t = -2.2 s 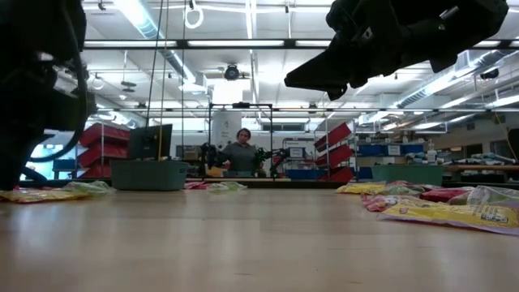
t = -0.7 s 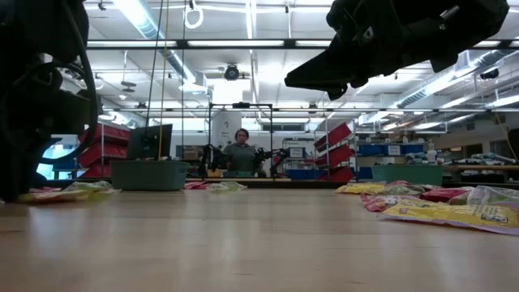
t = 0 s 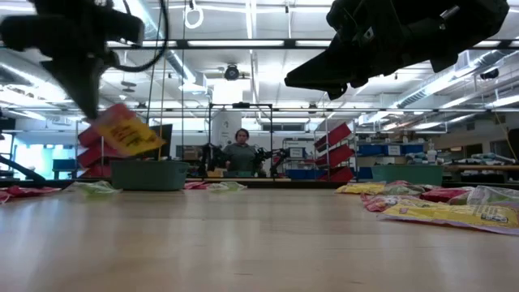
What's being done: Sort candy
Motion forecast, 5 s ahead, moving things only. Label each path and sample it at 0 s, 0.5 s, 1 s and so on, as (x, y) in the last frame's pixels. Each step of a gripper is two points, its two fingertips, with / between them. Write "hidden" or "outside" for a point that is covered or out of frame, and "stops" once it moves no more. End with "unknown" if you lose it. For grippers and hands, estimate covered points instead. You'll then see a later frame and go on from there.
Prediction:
yellow and pink candy packet: (127, 131) (147, 136) (146, 160) hidden hidden hidden hidden hidden hidden hidden hidden
robot's left gripper: (96, 117)/(95, 117) (129, 122)/(129, 122) (134, 149)/(134, 149) (128, 156)/(129, 159) (149, 144)/(150, 144) (147, 162)/(147, 162) (153, 177)/(153, 177) (167, 170)/(167, 170) (192, 132)/(192, 132) (201, 117)/(201, 117) (200, 118)/(200, 118)
robot's right gripper: (288, 79)/(287, 82) (288, 80)/(287, 82) (289, 81)/(288, 83) (289, 81)/(288, 83) (288, 81)/(288, 83) (289, 90)/(289, 90) (290, 92)/(290, 92) (289, 91)/(289, 91) (288, 112)/(288, 113) (339, 167)/(342, 165) (356, 196)/(359, 192)

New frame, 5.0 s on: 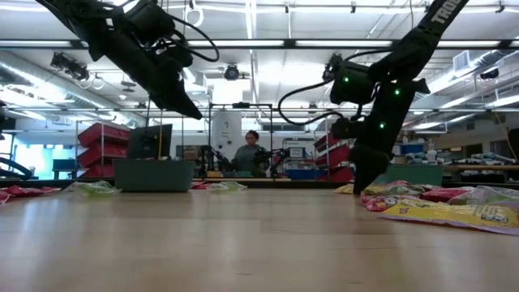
yellow and pink candy packet: (357, 189) (330, 150) (303, 111) (281, 79) (277, 78) (273, 77) (219, 111) (162, 140) (142, 153) hidden hidden
robot's left gripper: (200, 118)/(200, 118) (207, 109)/(207, 109) (218, 90)/(217, 89) (245, 80)/(241, 79) (263, 70)/(257, 68) (260, 71)/(259, 71) (207, 107)/(207, 107) (148, 128)/(148, 128) (136, 148)/(136, 148) (144, 142)/(147, 147) (139, 153)/(139, 153)
robot's right gripper: (357, 195)/(359, 191) (357, 188)/(358, 188) (303, 119)/(303, 119) (283, 66)/(283, 66) (281, 59)/(281, 59) (281, 60)/(281, 60) (300, 67)/(302, 73) (296, 79)/(298, 85) (295, 78)/(297, 84) (296, 80)/(298, 85) (299, 84)/(300, 88)

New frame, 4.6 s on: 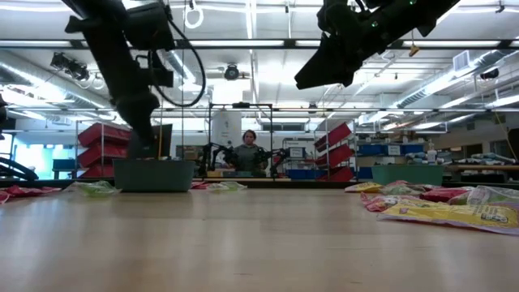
yellow candy packet: (365, 187) (365, 187) (365, 187) (365, 187) (365, 187) (367, 187) (368, 187) (369, 187) (370, 187) (354, 188) (349, 188)
robot's left gripper: (148, 136)/(151, 141) (140, 157)/(140, 157) (143, 169)/(143, 169) (166, 146)/(166, 146) (187, 108)/(187, 108) (186, 114)/(186, 114) (189, 110)/(189, 110) stops
robot's right gripper: (296, 80)/(299, 86) (300, 85)/(301, 87) (309, 104)/(309, 105) (322, 117)/(323, 118) (352, 177)/(354, 173) (363, 193)/(363, 192) (339, 159)/(339, 159) (371, 187)/(370, 180) (375, 193)/(375, 192) (344, 165)/(344, 165) (347, 173)/(348, 171)

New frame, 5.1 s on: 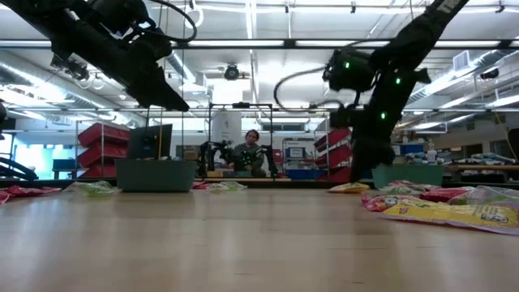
yellow candy packet: (349, 188) (349, 188) (347, 188) (345, 188) (342, 187) (321, 172) (287, 118) (275, 88) (272, 87) (256, 100) (202, 133)
robot's left gripper: (187, 110)/(187, 110) (187, 111)/(187, 111) (188, 110)/(188, 110) (186, 111)/(186, 111) (185, 112)/(185, 112) (191, 102)/(191, 102) (208, 75)/(205, 71) (244, 83)/(240, 74) (257, 87)/(254, 82) (242, 101)/(242, 101) (176, 126)/(176, 126)
robot's right gripper: (352, 184)/(352, 179) (359, 191)/(359, 191) (331, 160)/(331, 160) (353, 181)/(349, 175) (350, 194)/(347, 186) (324, 167)/(324, 167) (283, 83)/(283, 83) (267, 58)/(267, 58) (266, 55)/(266, 55) (269, 61)/(269, 61) (274, 69)/(275, 69)

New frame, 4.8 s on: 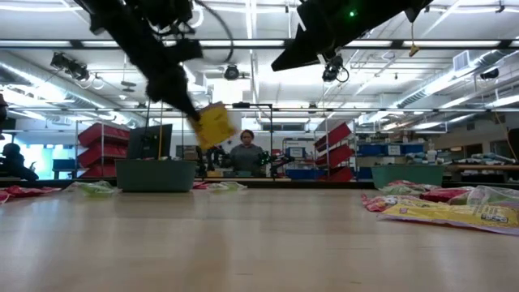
yellow candy packet: (212, 126) (186, 145) (172, 162) hidden hidden hidden hidden hidden hidden hidden hidden
yellow candy packet with pale edge: (456, 217) (456, 217) (456, 217) (456, 217) (456, 217) (456, 217) (456, 217) (456, 217) (455, 217) (448, 215) (431, 211)
robot's left gripper: (197, 119)/(197, 119) (167, 138)/(167, 138) (160, 155)/(160, 156) (152, 149)/(151, 155) (174, 146)/(174, 146) (167, 168)/(168, 168) (177, 153)/(177, 153) (204, 120)/(204, 120) stops
robot's right gripper: (274, 68)/(274, 68) (275, 70)/(275, 70) (275, 70)/(275, 70) (278, 75)/(278, 76) (284, 85)/(284, 85) (284, 91)/(284, 91) (288, 95)/(288, 95) (373, 117)/(368, 128) (445, 187)/(438, 197) (436, 209)/(432, 212) (418, 209)/(418, 209)

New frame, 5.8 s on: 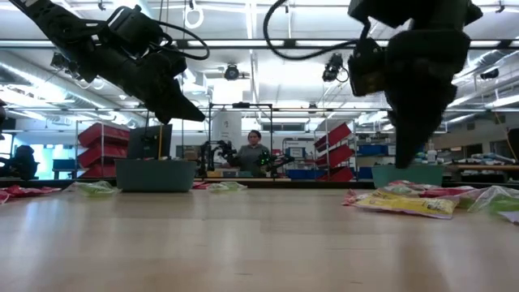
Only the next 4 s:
yellow candy packet with pale edge: (405, 204) (403, 205) (389, 199) (348, 166) (301, 126) (263, 94) (262, 94) (218, 110) (160, 131)
pink patterned candy packet: (375, 200) (374, 199) (362, 197) (358, 197) stops
robot's left gripper: (204, 119)/(204, 119) (201, 122)/(201, 122) (201, 123)/(201, 123) (212, 100)/(212, 100) (221, 84)/(218, 71) (238, 81)/(238, 61) (249, 93)/(250, 82) (224, 93)/(224, 93) (145, 124)/(145, 124)
robot's right gripper: (402, 164)/(402, 166) (412, 205)/(411, 206) (385, 201)/(385, 201) (331, 143)/(331, 143) (276, 93)/(276, 93) (275, 93)/(275, 93) (274, 92)/(274, 92) (277, 94)/(278, 94) (277, 95)/(280, 95)

